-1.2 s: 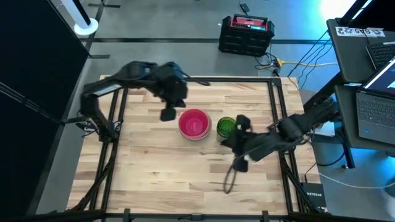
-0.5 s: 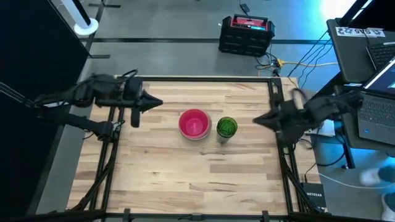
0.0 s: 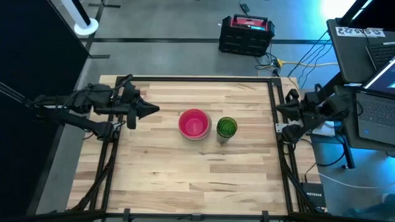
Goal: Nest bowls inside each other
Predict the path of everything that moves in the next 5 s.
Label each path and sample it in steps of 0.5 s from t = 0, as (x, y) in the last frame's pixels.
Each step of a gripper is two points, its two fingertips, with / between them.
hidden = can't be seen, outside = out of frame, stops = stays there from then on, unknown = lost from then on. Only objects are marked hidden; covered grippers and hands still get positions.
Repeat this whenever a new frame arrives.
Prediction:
robot's left gripper: (160, 109)/(160, 109) (163, 125)/(163, 125) (155, 132)/(155, 132) (154, 132)/(154, 132) (154, 130)/(154, 130) (154, 129)/(154, 129) (153, 131)/(153, 131) (150, 141)/(150, 141) (151, 133)/(151, 133) (153, 127)/(153, 127) (153, 127)/(153, 127)
robot's right gripper: (274, 109)/(274, 109) (266, 124)/(266, 124) (259, 133)/(259, 133) (247, 134)/(247, 134) (244, 123)/(244, 123) (243, 114)/(243, 114) stops

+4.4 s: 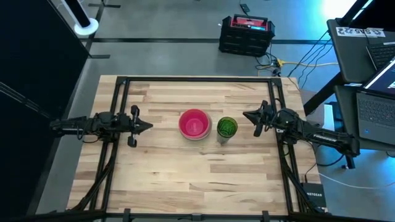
robot's right gripper: (243, 113)/(243, 113) (243, 113)/(243, 113) (243, 113)/(243, 113) (242, 119)/(242, 119) (244, 122)/(244, 122) (244, 125)/(244, 125) stops

